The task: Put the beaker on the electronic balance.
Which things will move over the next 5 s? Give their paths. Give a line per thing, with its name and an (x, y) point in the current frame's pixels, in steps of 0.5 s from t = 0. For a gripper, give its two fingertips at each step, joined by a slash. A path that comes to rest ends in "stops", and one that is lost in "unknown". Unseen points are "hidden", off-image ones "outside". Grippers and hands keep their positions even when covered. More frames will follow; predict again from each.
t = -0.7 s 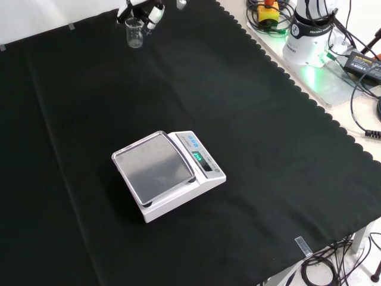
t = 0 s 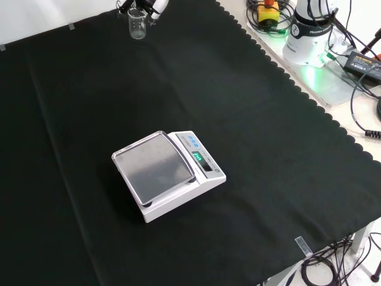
clear glass beaker: (138, 23) (136, 28) (132, 40) (125, 62) (124, 84) (129, 103) (134, 122) (142, 140) (149, 151) (150, 157) (149, 157)
robot gripper: (121, 16)/(151, 22) (120, 22)/(150, 27) (115, 34)/(147, 38) (108, 58)/(141, 59) (108, 81)/(142, 79) (112, 103)/(146, 97) (117, 124)/(151, 116) (126, 144)/(157, 133) (133, 156)/(163, 143) (134, 162)/(164, 148) (135, 164)/(163, 151)

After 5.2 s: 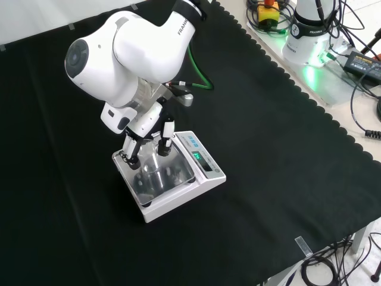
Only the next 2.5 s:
robot gripper: (135, 165)/(163, 152) (135, 163)/(163, 150) (135, 163)/(164, 151) (132, 160)/(166, 152) (129, 157)/(168, 152) (126, 154)/(171, 153)

